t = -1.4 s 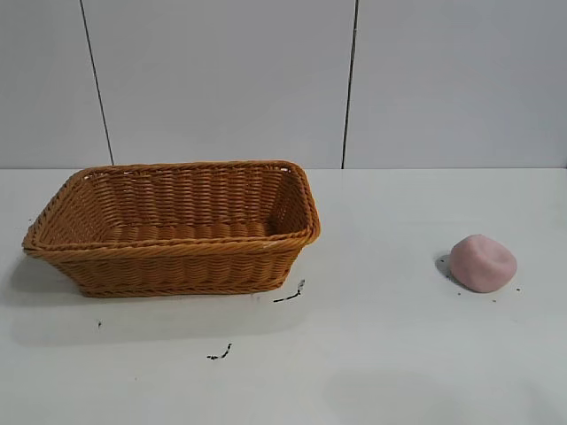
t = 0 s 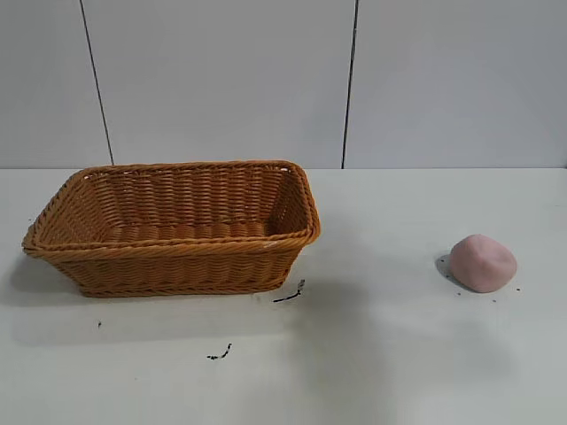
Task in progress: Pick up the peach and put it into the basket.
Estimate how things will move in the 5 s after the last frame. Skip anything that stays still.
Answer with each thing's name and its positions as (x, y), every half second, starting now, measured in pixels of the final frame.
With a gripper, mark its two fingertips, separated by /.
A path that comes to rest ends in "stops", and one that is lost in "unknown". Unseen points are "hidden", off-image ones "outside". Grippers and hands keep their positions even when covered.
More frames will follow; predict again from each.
pink peach: (483, 263) (483, 263) (483, 263) (483, 263) (486, 262) (492, 200) (467, 97) (322, 79) (197, 188) (177, 233) (174, 237)
black robot gripper: outside (513, 172)/(565, 168) (467, 243)/(551, 238) (452, 259)/(532, 256) (461, 269)/(515, 260) (476, 209)/(513, 197) (450, 105)/(486, 94) (307, 88)/(340, 76) (184, 196)/(215, 182) (155, 220)/(224, 199) (170, 89)/(247, 89)

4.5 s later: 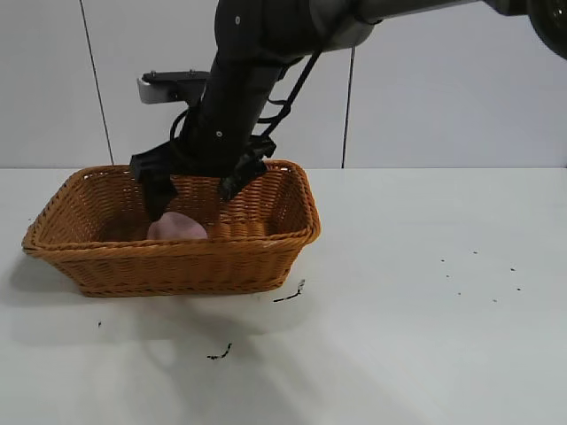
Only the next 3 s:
black robot gripper: (154, 220)/(224, 200) (179, 89)/(256, 88) (370, 82)/(441, 85) (433, 76)/(513, 82) (465, 73)/(551, 81) outside outside

